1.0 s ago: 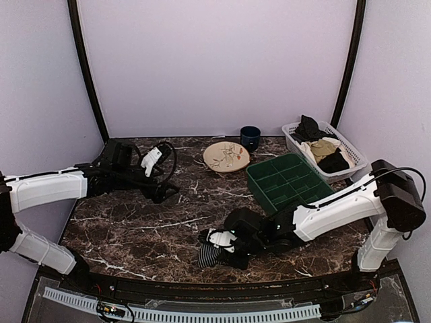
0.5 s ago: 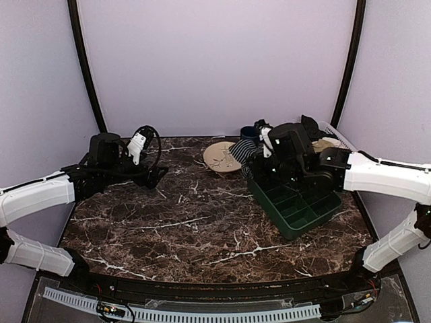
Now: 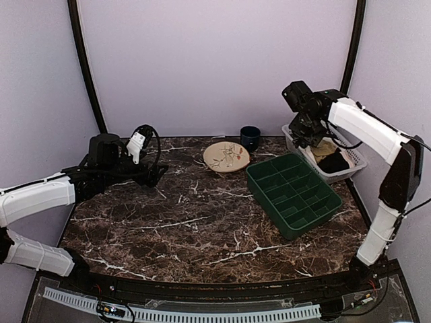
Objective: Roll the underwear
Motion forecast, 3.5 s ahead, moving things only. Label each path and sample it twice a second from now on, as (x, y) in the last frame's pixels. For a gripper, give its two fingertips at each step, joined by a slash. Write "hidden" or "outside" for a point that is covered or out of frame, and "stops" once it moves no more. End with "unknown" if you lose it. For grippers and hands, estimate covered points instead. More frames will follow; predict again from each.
striped underwear: (300, 140) (290, 152) (282, 163) stops
robot's left gripper: (145, 153)/(167, 167) (142, 156)/(164, 169) (141, 160)/(163, 174) (140, 163)/(162, 176) (140, 163)/(162, 177) (141, 154)/(164, 165) (151, 143)/(175, 146) (155, 178)/(179, 179)
robot's right gripper: (304, 135)/(308, 138) (294, 151)/(297, 154) (287, 160)/(290, 164) (282, 163)/(286, 168) (280, 150)/(290, 163) (277, 132)/(292, 152) (291, 110)/(311, 128) (297, 163)/(317, 173)

